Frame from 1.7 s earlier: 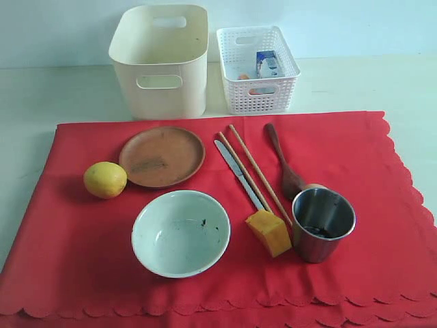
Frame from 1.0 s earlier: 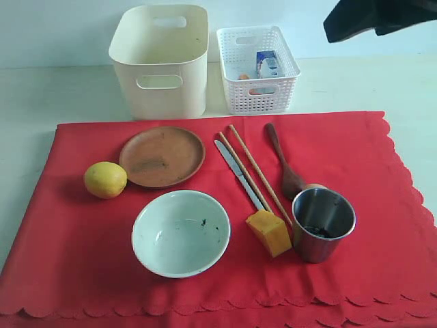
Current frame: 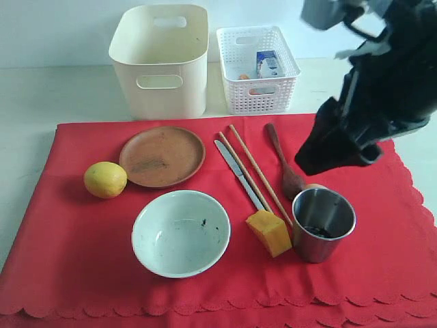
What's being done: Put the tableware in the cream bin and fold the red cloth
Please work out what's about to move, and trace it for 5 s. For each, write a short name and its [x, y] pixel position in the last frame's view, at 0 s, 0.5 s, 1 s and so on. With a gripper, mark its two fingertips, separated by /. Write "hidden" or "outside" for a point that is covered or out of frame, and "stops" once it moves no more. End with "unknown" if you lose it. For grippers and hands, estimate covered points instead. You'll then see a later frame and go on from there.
yellow cheese wedge: [269, 232] [269, 232] [269, 232] [269, 232] [268, 233] [268, 211] [267, 143] [264, 78] [270, 46] [266, 44] [260, 64]
robot's right gripper: [303, 165]/[333, 136] [261, 233]/[282, 194] [241, 232]/[262, 198] [254, 238]/[275, 205] [256, 249]/[276, 218] [253, 228]/[267, 207] [259, 152]/[273, 129] [246, 44]/[269, 26] [254, 13]/[277, 10] [256, 42]/[277, 39] [246, 59]/[265, 56]

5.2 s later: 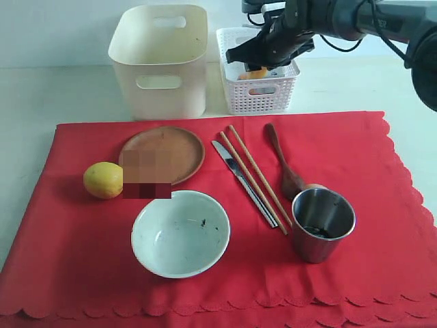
yellow cheese wedge: [257, 72] [258, 78] [259, 84] [259, 84] [259, 84] [259, 84] [259, 84] [259, 84] [259, 84] hidden hidden
yellow lemon: [105, 180] [105, 180] [105, 180] [105, 180] [105, 180] [105, 180] [105, 180] [105, 180] [105, 180] [105, 180] [100, 167]
robot's right gripper: [247, 67]/[265, 65] [243, 67]/[272, 63] [252, 30]/[286, 26] outside outside outside [31, 119]/[76, 90] [43, 164]/[86, 132] [75, 181]/[110, 150] [85, 196]/[118, 166] [95, 196]/[122, 172]

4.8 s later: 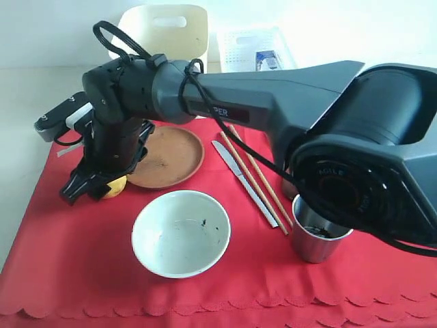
yellow lemon: [105, 180] [95, 153] [108, 100] [141, 25] hidden hidden [263, 35] [252, 64] [249, 62] [245, 60] [242, 59]
robot's right gripper: [95, 198]/[123, 172] [91, 188]/[119, 164] [64, 122]/[99, 97] [98, 38]/[138, 13] outside outside [247, 45]/[275, 37] [238, 68]/[264, 62] [240, 66]/[273, 61] [242, 28]/[279, 23] outside

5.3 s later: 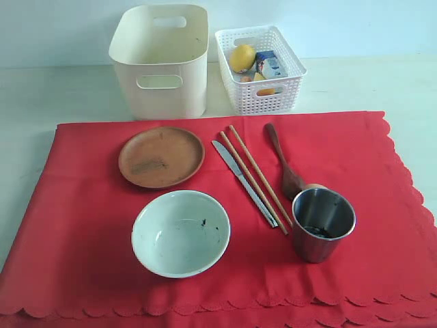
robot's right gripper: outside outside outside outside outside outside [368, 150]/[414, 132] [342, 168]/[385, 154] [327, 196]/[368, 184] [321, 220]/[360, 209] [322, 224]/[348, 217]

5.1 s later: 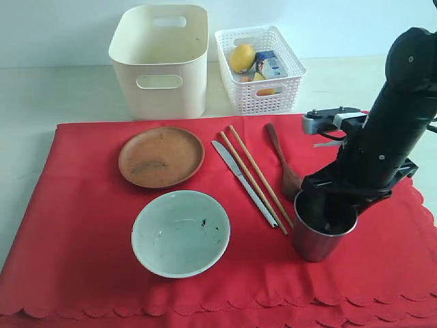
steel cup: [324, 223] [322, 188] [311, 116] [259, 14] [179, 4] [163, 15] [162, 53] [163, 74] [166, 67] stops
robot's right gripper: [325, 222]/[344, 218] [332, 212]/[335, 211] [324, 129]/[327, 129] [290, 4]/[292, 4] outside [176, 17]/[179, 16] [185, 42]/[192, 42] [187, 22]/[219, 22] [212, 19]/[246, 12] [231, 10]/outside [267, 48]/[304, 33]

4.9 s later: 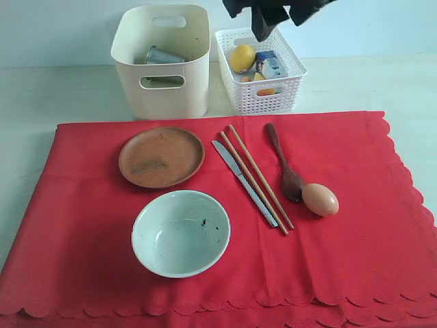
steel cup: [167, 65] [165, 71] [163, 76] [163, 79] [163, 79] [164, 75] [164, 72] [164, 74] [163, 79] [163, 77] [164, 72]
brown egg: [320, 200] [320, 200] [320, 200] [320, 200] [316, 163] [310, 103] [304, 43] [291, 22] [274, 35] [261, 68] [249, 67]
robot's right gripper: [258, 37]/[296, 23] [302, 113]/[338, 95] [317, 171]/[351, 152] [309, 190]/[344, 176] [299, 212]/[332, 200] [300, 203]/[328, 193] [284, 68]/[314, 58] [278, 7]/[306, 1] [256, 43]/[279, 40] [249, 72]/[270, 68] [245, 54]/[277, 48]

